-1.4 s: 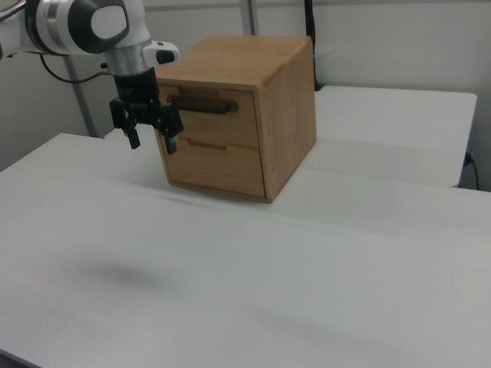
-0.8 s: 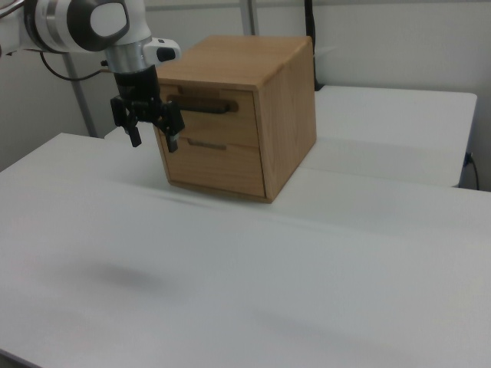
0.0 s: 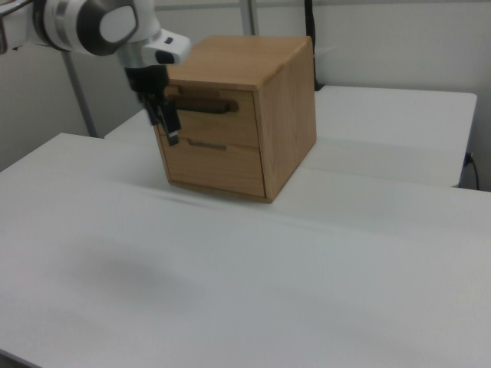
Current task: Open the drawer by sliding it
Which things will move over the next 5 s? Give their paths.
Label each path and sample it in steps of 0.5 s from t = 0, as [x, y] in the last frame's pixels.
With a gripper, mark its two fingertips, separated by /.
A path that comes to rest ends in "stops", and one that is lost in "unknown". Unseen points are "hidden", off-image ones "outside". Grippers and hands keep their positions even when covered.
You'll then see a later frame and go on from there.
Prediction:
wooden drawer with black handle: [209, 117] [209, 117] [209, 117] [209, 117] [209, 117] [209, 117] [208, 118] [200, 126] [193, 133] [186, 140] [186, 140]
gripper: [174, 144]/[157, 126] [183, 126]/[188, 98] [180, 119]/[189, 93] [192, 115]/[196, 98] [193, 109]/[195, 102] [196, 117]/[199, 108] [198, 117]/[199, 112] [186, 127]/[187, 122] [168, 144]/[169, 139] [160, 159]/[166, 139] [143, 151]/[146, 121]

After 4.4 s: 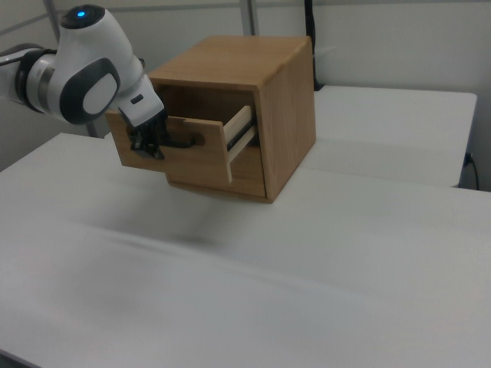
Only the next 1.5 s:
gripper: [162, 157]/[167, 140] [145, 153]/[150, 122] [148, 157]/[121, 146] [168, 163]/[137, 158]

